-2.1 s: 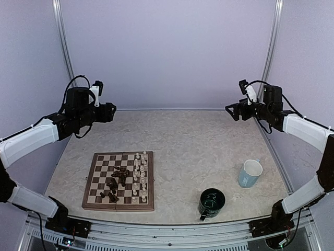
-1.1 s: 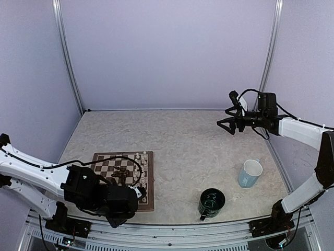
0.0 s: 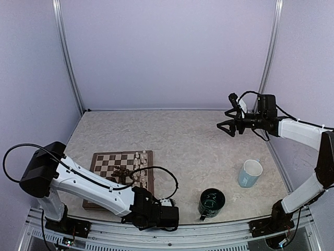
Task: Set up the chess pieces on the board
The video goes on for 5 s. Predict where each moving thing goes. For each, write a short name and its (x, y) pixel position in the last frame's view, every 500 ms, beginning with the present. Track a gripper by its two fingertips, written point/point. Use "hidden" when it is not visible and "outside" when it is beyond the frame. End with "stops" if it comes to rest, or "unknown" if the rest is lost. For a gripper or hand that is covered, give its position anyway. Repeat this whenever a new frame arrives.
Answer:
wooden chessboard: (120, 179) (121, 169) (121, 169) (121, 169) (121, 169) (123, 172) (127, 175) (136, 175) (148, 174) (151, 174) (151, 174)
tall dark chess piece: hidden hidden hidden (122, 183) (122, 183) (128, 185) (136, 188) (151, 183) (171, 175) (177, 173) (177, 173)
dark pawn: hidden (111, 186) (111, 186) (111, 186) (111, 186) (116, 188) (125, 192) (142, 190) (164, 185) (171, 183) (171, 183)
dark pawn: hidden hidden hidden (120, 178) (120, 178) (125, 180) (132, 183) (146, 180) (163, 175) (169, 173) (169, 173)
dark pawn: hidden hidden hidden (116, 176) (116, 176) (121, 178) (127, 181) (141, 180) (158, 176) (164, 175) (164, 175)
robot's left gripper: (145, 211)/(145, 211) (155, 185)/(155, 185) (171, 151)/(173, 155) (88, 124)/(100, 120) (84, 146)/(97, 138) (90, 153)/(102, 146) (93, 161)/(106, 154) (101, 165)/(115, 159) (114, 173)/(128, 167) (120, 155)/(137, 153) (165, 147)/(175, 152)
robot's right gripper: (217, 126)/(225, 114) (217, 126)/(225, 115) (217, 127)/(225, 114) (188, 146)/(192, 127) (164, 178)/(165, 157) (164, 177)/(166, 156) (170, 184)/(170, 163) (179, 171)/(181, 153) (189, 158)/(195, 141) (198, 143)/(206, 126) (217, 129)/(224, 118)

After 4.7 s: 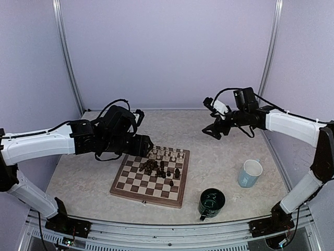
tall dark chess piece: (177, 173) (177, 173) (177, 173) (177, 173) (172, 164) (162, 145) (164, 125) (171, 120) (176, 122) stops
robot's left gripper: (137, 143)/(152, 146) (172, 162)/(182, 168) (175, 166)/(182, 171) (176, 171)/(178, 173) (171, 160)/(174, 161) (156, 143)/(159, 144) (150, 123)/(152, 122) (161, 122)/(163, 122) (167, 122)/(169, 122) stops
robot's right gripper: (204, 131)/(212, 116) (217, 131)/(222, 121) (216, 132)/(221, 122) (216, 132)/(221, 122) (215, 134)/(220, 124) (212, 132)/(215, 125) (193, 124)/(191, 129) (184, 124)/(180, 130) (184, 122)/(181, 126) stops

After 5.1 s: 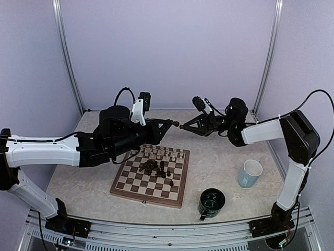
tall dark chess piece: (175, 123) (153, 163) (142, 185) (141, 188) stops
short dark chess piece: (182, 127) (199, 126) (207, 127) (207, 128) (207, 128) (207, 128) (203, 132) (174, 155) hidden (178, 184) (178, 185)
robot's left gripper: (167, 123)/(170, 122) (150, 151)/(153, 152) (140, 182)/(142, 184) (140, 186)/(143, 187) (141, 185)/(143, 187) (138, 185)/(144, 189) (136, 156)/(148, 162) (117, 95)/(129, 94) (103, 102)/(114, 100) (101, 98)/(112, 95) (102, 98)/(113, 95)
robot's right gripper: (185, 126)/(185, 127) (204, 124)/(204, 123) (209, 127)/(210, 126) (209, 127)/(210, 126) (209, 128)/(210, 127) (209, 128)/(210, 127) (205, 130)/(206, 129) (175, 158)/(174, 156) (180, 178)/(180, 176) (179, 184)/(178, 182) (178, 188)/(175, 180)

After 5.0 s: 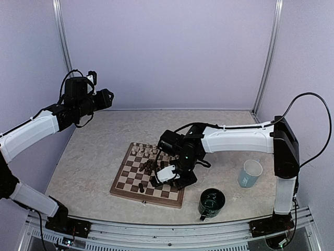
robot's left gripper: (102, 98)/(113, 95) (103, 98)/(113, 95) (104, 99)/(114, 96) (104, 100)/(115, 97) (105, 100)/(116, 97) (105, 100)/(116, 97) (106, 101)/(117, 98) stops
robot's right gripper: (179, 189)/(175, 180) (172, 180)/(171, 174) (172, 184)/(171, 178) (170, 184)/(170, 183) (168, 187)/(168, 186) (167, 186)/(166, 183) (167, 188)/(166, 183) (170, 185)/(169, 178) (183, 185)/(181, 178) (178, 187)/(177, 184) (175, 189)/(174, 187)

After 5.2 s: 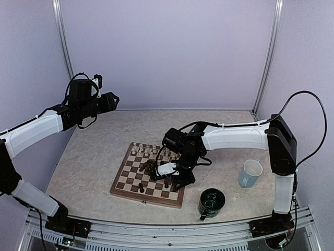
dark pawn: hidden hidden hidden (169, 173) (169, 174) (170, 174) (163, 176) (157, 182) (158, 184) stops
robot's right gripper: (175, 190)/(174, 185) (175, 189)/(174, 185) (172, 182)/(170, 175) (171, 176)/(170, 169) (169, 174)/(169, 169) (172, 172)/(172, 170) (163, 176)/(162, 174) (157, 182)/(156, 180) (158, 185)/(157, 183) (158, 187)/(157, 183) (161, 179)/(160, 175)

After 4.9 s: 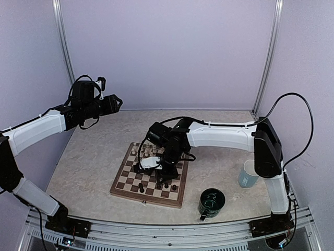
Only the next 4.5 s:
dark pawn: hidden (164, 175) (164, 175) (164, 175) (162, 176) (156, 179) (149, 181) (152, 186) stops
robot's right gripper: (160, 183)/(159, 178) (164, 171)/(164, 166) (165, 174)/(164, 168) (165, 176)/(164, 171) (164, 176)/(164, 175) (166, 174)/(166, 172) (150, 179)/(150, 177) (152, 186)/(152, 184) stops

